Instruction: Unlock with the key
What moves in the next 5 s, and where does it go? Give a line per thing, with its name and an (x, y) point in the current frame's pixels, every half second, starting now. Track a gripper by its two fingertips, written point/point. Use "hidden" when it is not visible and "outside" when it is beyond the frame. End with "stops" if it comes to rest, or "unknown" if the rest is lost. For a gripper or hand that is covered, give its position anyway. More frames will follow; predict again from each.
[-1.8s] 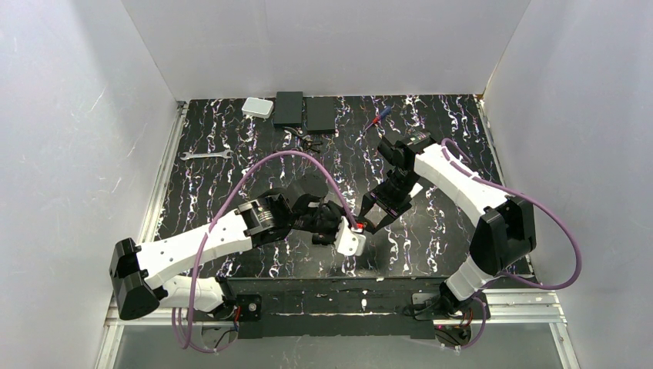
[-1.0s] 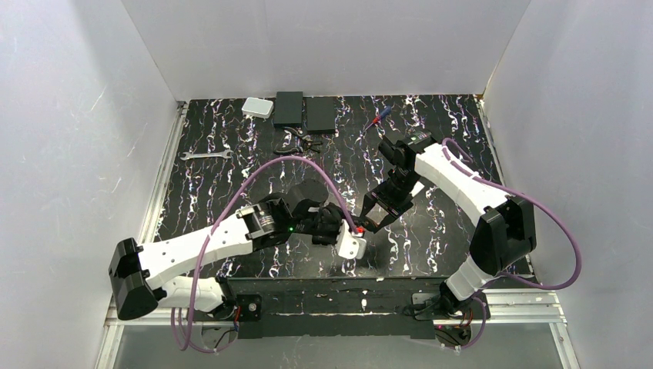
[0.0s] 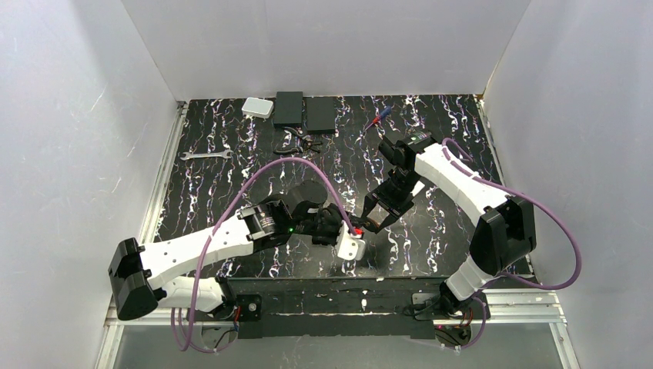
orange padlock: (371, 225) (373, 225) (374, 224) (374, 223) (375, 222) (375, 221) (374, 215) (370, 213) (369, 210) (368, 205) (367, 204)
robot's left gripper: (363, 223)/(363, 225) (365, 225)/(364, 226) (365, 222)/(365, 224) (365, 219)/(365, 221) (363, 223)/(362, 225) (367, 220)/(366, 222) (364, 218)/(364, 220) (361, 215)/(360, 216) (357, 215)/(357, 217) (358, 209)/(357, 211) (356, 208)/(356, 209)
robot's right gripper: (363, 221)/(376, 232) (363, 222)/(376, 233) (365, 221)/(378, 232) (364, 220)/(378, 231) (362, 220)/(375, 231) (366, 219)/(379, 229) (363, 214)/(376, 225) (360, 211)/(372, 222) (357, 208)/(368, 221) (358, 202)/(369, 215) (356, 200)/(366, 214)

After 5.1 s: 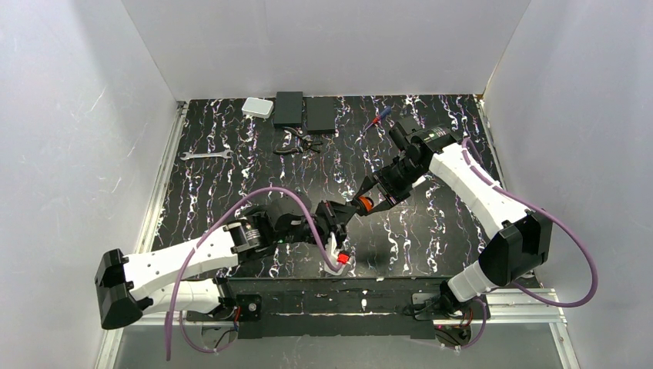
orange padlock: (366, 204) (358, 205) (362, 198) (354, 198) (353, 192) (355, 181) (360, 171) (362, 167) (363, 162) (365, 157) (362, 151)
black-headed keys: hidden hidden hidden hidden hidden (343, 192) (347, 188) (347, 183) (348, 179) (349, 175) (349, 170)
robot's left gripper: (355, 209)/(354, 210) (346, 211)/(346, 213) (353, 205)/(352, 206) (348, 198)/(345, 207) (336, 200)/(335, 219) (314, 180)/(329, 203) (301, 158)/(321, 160) (331, 162)/(347, 160) (343, 167)/(357, 166) (355, 160)/(363, 159) (358, 155)/(362, 153)
robot's right gripper: (355, 200)/(365, 214) (348, 202)/(358, 216) (352, 195)/(362, 209) (343, 196)/(352, 210) (340, 193)/(350, 208) (345, 185)/(356, 199) (350, 167)/(361, 179) (353, 164)/(364, 176) (353, 159)/(364, 171) (353, 155)/(364, 167) (350, 143)/(367, 162)

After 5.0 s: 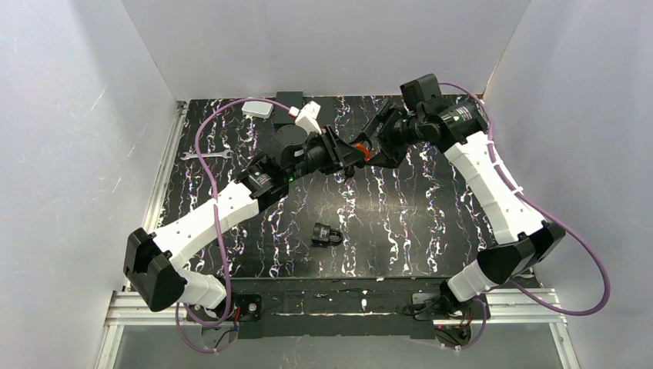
orange padlock: (362, 151) (361, 143) (362, 140) (365, 143) (367, 146) (370, 150) (371, 158) (378, 166) (379, 168) (379, 165) (382, 163)
black-headed keys: (349, 170) (347, 159) (348, 159) (349, 161) (349, 163) (351, 167) (356, 174) (364, 181) (364, 183) (364, 179) (368, 176)
robot's left gripper: (358, 155)/(362, 153) (354, 142)/(357, 138) (359, 143)/(362, 140) (363, 139)/(367, 139) (364, 146)/(369, 147) (361, 149)/(367, 150) (344, 148)/(363, 152) (344, 182)/(350, 183) (348, 183)/(354, 182) (358, 184)/(361, 183) (366, 180)/(367, 179)
robot's right gripper: (350, 143)/(367, 162) (350, 130)/(367, 152) (352, 121)/(365, 141) (355, 123)/(369, 141) (357, 137)/(369, 152) (357, 142)/(366, 153) (362, 152)/(372, 163) (372, 166)/(384, 177) (371, 162)/(381, 173) (371, 160)/(381, 172) (375, 157)/(384, 169)

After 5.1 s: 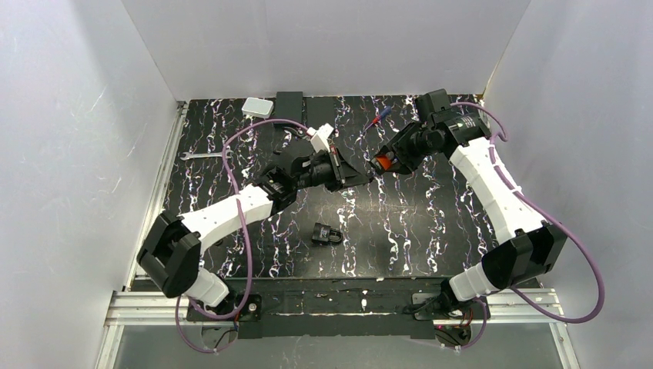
orange padlock: (384, 162) (387, 153) (378, 160) (363, 182) (356, 191) (354, 189) (353, 188) (353, 188) (352, 187) (352, 174) (353, 160)
black-headed keys: (369, 175) (372, 165) (363, 170) (353, 196) (347, 206) (344, 202) (341, 199) (341, 199) (341, 199) (344, 189) (347, 177)
robot's left gripper: (368, 179)/(368, 178) (372, 167)/(372, 166) (364, 172)/(368, 166) (347, 180)/(353, 178) (334, 186)/(344, 188) (300, 186)/(318, 190) (269, 208)/(288, 212) (253, 220)/(272, 223) (250, 224)/(270, 227) (268, 208)/(287, 212) (302, 182)/(317, 187)
robot's right gripper: (376, 157)/(385, 169) (378, 147)/(387, 159) (369, 152)/(379, 163) (366, 162)/(374, 170) (372, 172)/(372, 173) (364, 174)/(389, 190) (343, 182)/(368, 191) (340, 187)/(363, 195) (344, 191)/(357, 195) (345, 183)/(359, 187) (345, 157)/(362, 161)

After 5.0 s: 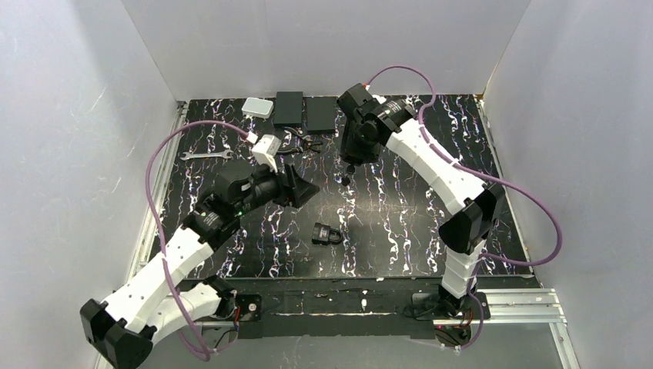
orange padlock: (353, 160) (359, 150) (360, 148) (360, 149) (361, 151) (363, 154) (362, 154) (360, 154) (362, 150) (359, 150) (337, 166)
black-headed keys: (347, 177) (352, 170) (348, 168) (349, 170) (349, 173) (349, 175) (349, 175) (348, 173) (348, 171) (345, 171) (330, 185)
robot's left gripper: (304, 182)/(319, 186) (330, 167)/(341, 168) (343, 167)/(351, 167) (351, 160)/(352, 160) (352, 160)/(353, 160) (353, 164)/(355, 164) (346, 161)/(358, 167) (326, 160)/(347, 167) (341, 157)/(361, 157) (354, 154)/(360, 153) (333, 170)/(339, 168)
robot's right gripper: (346, 157)/(362, 160) (348, 152)/(363, 160) (348, 149)/(362, 159) (347, 151)/(361, 161) (347, 151)/(361, 161) (350, 157)/(364, 168) (348, 156)/(361, 168) (347, 155)/(361, 166) (347, 149)/(360, 161) (347, 147)/(358, 159) (357, 140)/(378, 164)

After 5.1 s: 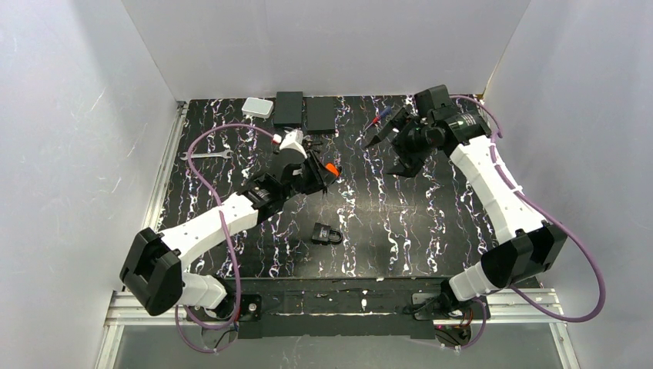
orange padlock: (332, 170) (317, 188) (311, 190) stops
black-headed keys: (325, 189) (310, 202) (304, 205) (300, 207) (302, 213) stops
robot's left gripper: (327, 177)/(333, 175) (314, 194)/(319, 191) (302, 194)/(306, 191) (300, 195)/(304, 192) (291, 197)/(311, 184) (270, 190)/(296, 181) (233, 212)/(263, 204) (223, 229)/(253, 218) (215, 255)/(242, 234) (224, 226)/(253, 207) (216, 251)/(241, 229)
robot's right gripper: (367, 147)/(387, 170) (373, 153)/(394, 176) (377, 154)/(398, 177) (375, 155)/(396, 178) (373, 157)/(394, 179) (373, 157)/(397, 175) (332, 210)/(360, 205) (319, 223)/(345, 214) (325, 228)/(351, 218) (334, 223)/(363, 215) (330, 232)/(357, 223)

